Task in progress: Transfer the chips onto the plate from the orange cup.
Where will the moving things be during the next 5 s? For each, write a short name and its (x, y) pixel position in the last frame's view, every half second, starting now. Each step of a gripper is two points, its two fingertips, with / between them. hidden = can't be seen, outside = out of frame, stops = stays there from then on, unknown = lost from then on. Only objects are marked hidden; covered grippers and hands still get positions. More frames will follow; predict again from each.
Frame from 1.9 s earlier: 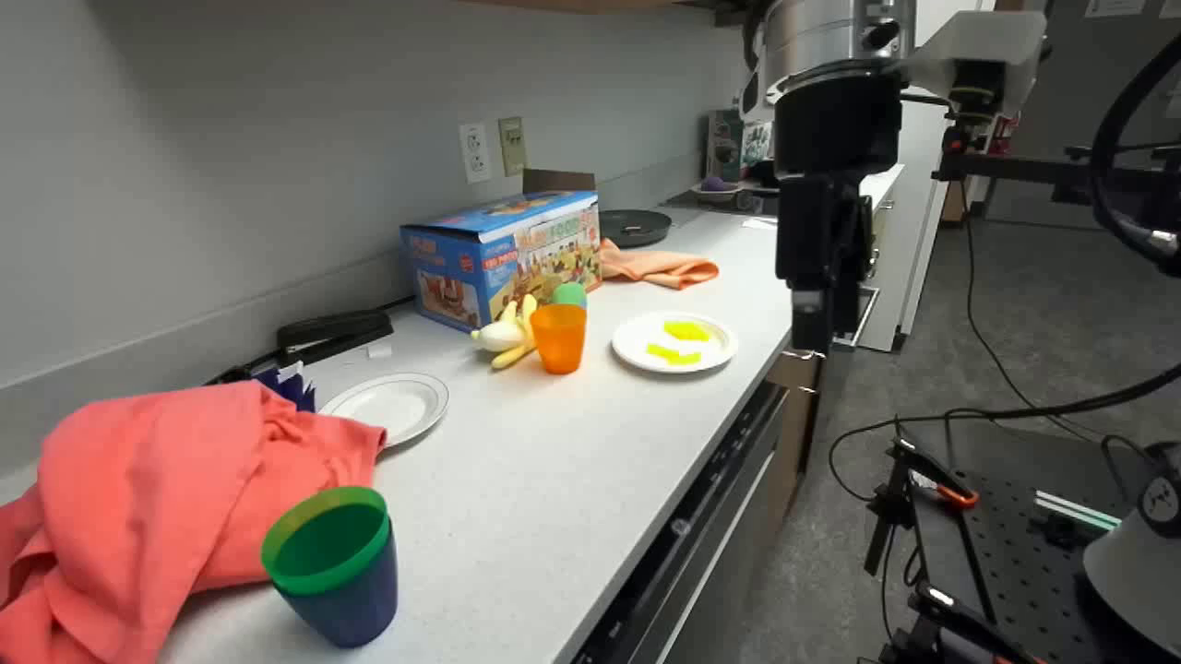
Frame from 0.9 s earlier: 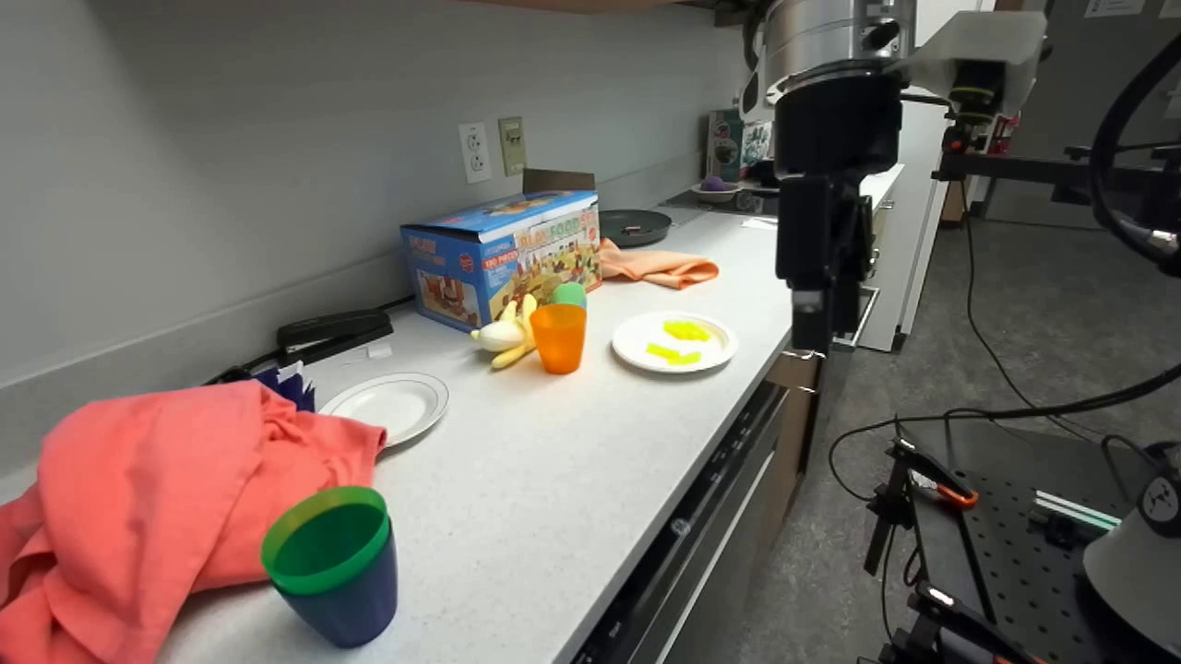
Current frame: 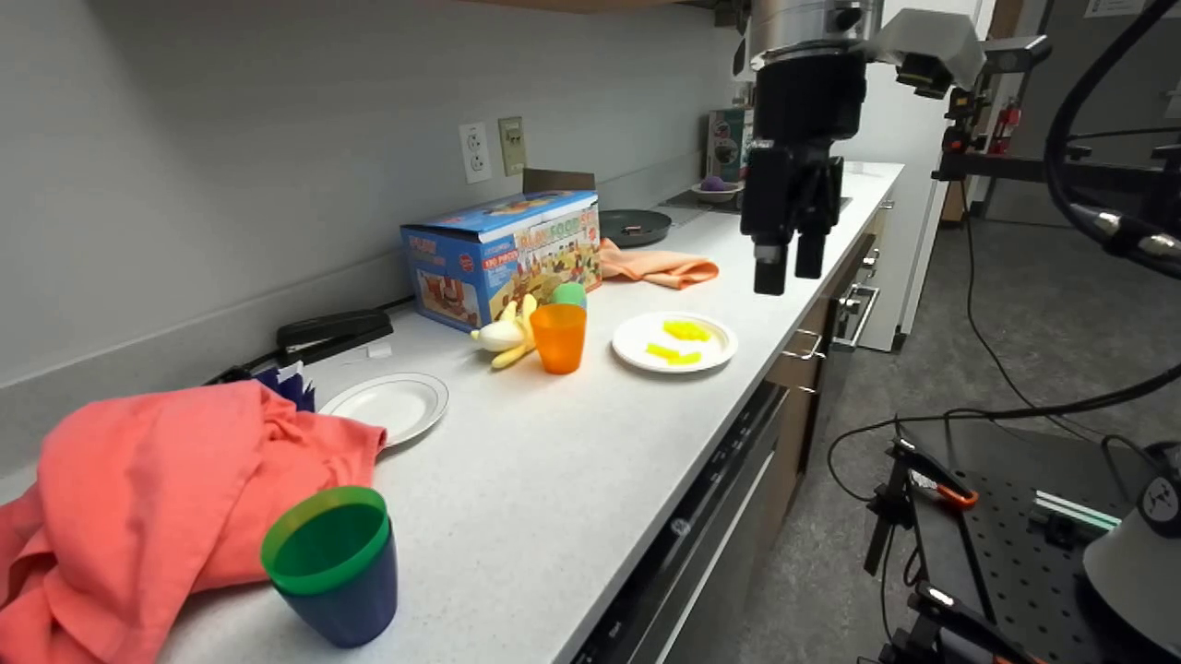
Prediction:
gripper: (806, 277)/(770, 293) (722, 223)/(681, 239) (674, 222)/(628, 235) (669, 221)/(623, 234) (620, 239)/(573, 255) (582, 256)/(538, 276) (552, 287)/(505, 308) (553, 319)/(509, 345) (560, 334)/(521, 365) (549, 334)/(523, 355) (533, 338)/(530, 341)

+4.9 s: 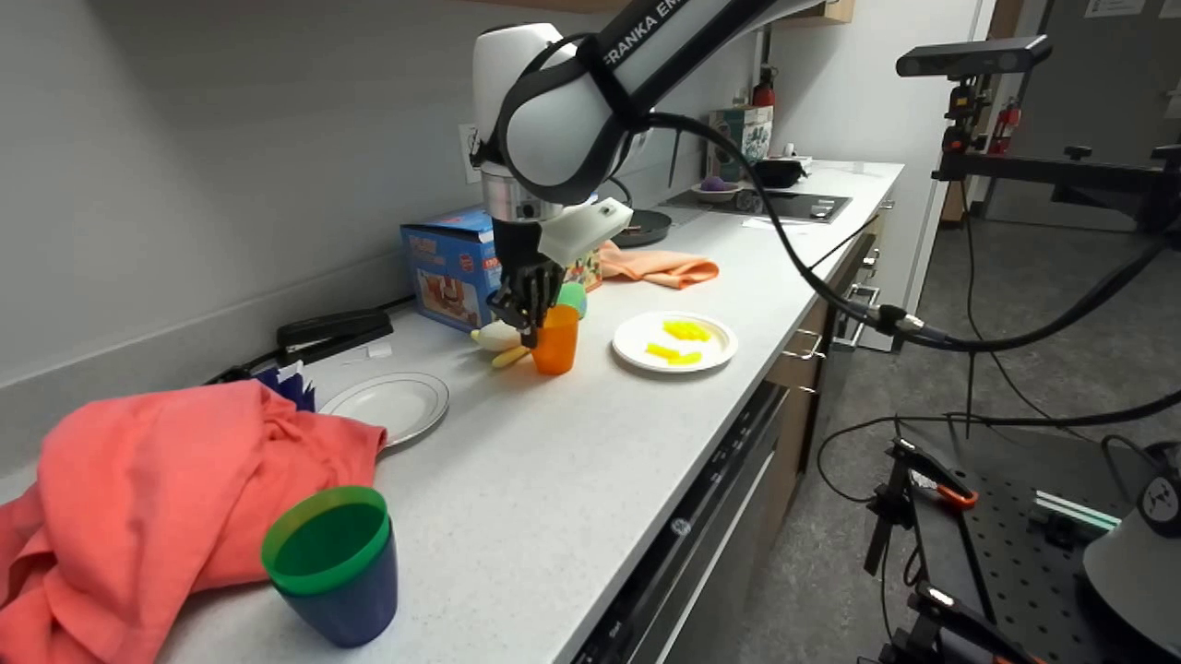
orange plastic cup: (554, 339) (548, 335) (544, 326) (563, 301) (581, 275) (616, 285) (634, 292) stops
gripper: (536, 339)/(529, 343) (531, 335)/(529, 336) (527, 325)/(525, 327) (527, 284)/(525, 285) (561, 269)/(559, 271) (598, 281)/(596, 282) (616, 287)/(614, 289) stops

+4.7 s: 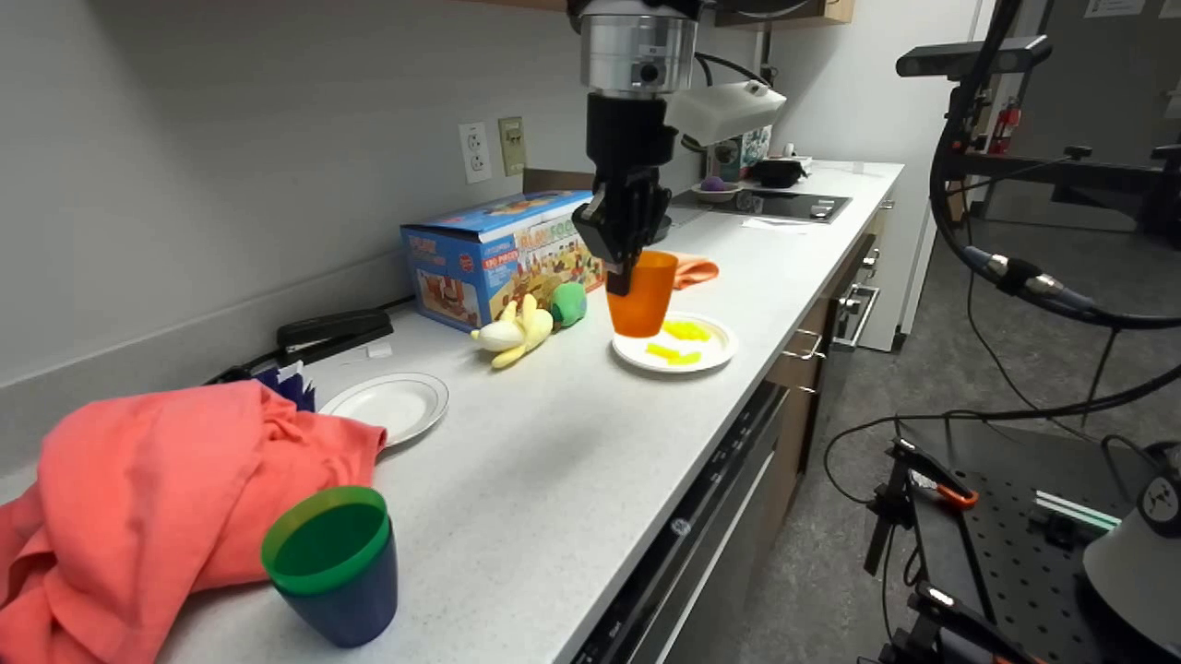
orange plastic cup: (640, 293) (641, 297) (642, 300) (640, 293) (661, 269) (656, 256) (647, 245) (653, 239) (660, 233) (650, 223) (627, 216)
gripper: (620, 288)/(618, 290) (620, 289)/(618, 290) (621, 293)/(618, 294) (618, 281)/(615, 281) (645, 254)/(642, 253) (652, 244)/(649, 242) (632, 227)/(629, 224) (632, 212)/(629, 209) (647, 220)/(644, 217) (639, 209)/(637, 206) (617, 201)/(615, 199)

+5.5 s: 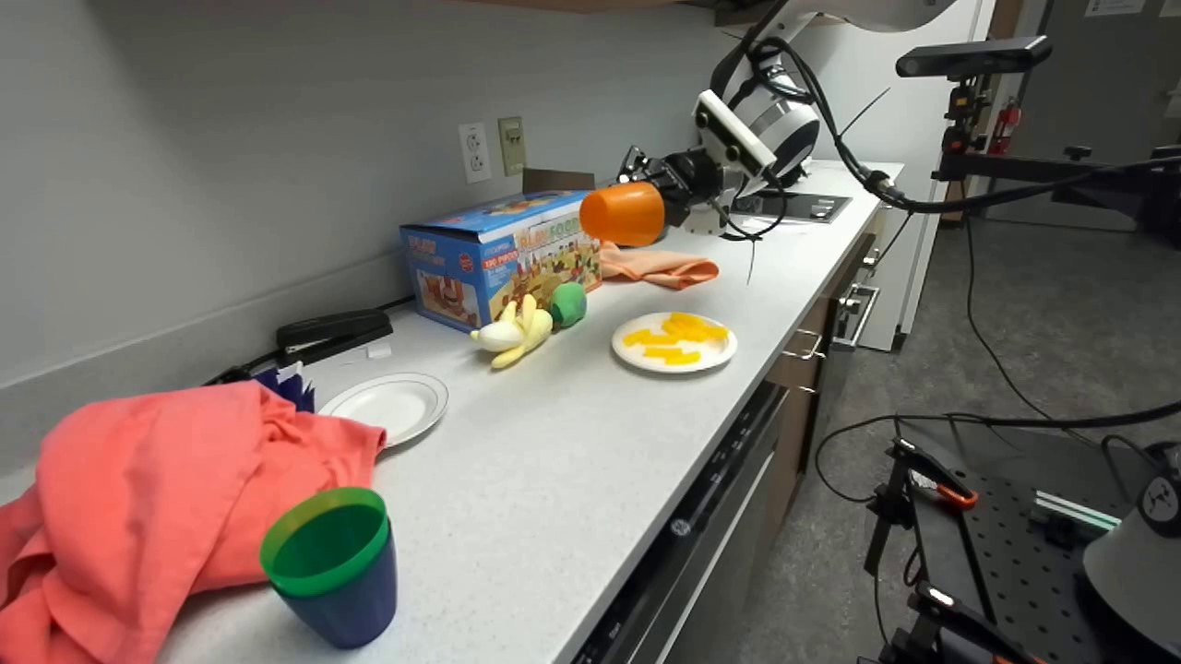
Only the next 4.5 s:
orange plastic cup: (622, 214) (625, 263) (624, 306) (620, 306) (617, 306) (614, 314) (613, 336) (615, 348) (617, 361) (618, 369)
gripper: (614, 202)/(612, 199) (612, 250)/(609, 248) (605, 290)/(601, 289) (620, 310)/(617, 309) (617, 303)/(614, 304) (591, 308)/(588, 310) (593, 334)/(591, 336) (598, 358)/(596, 360) (605, 358)/(590, 370) (614, 323)/(576, 357)

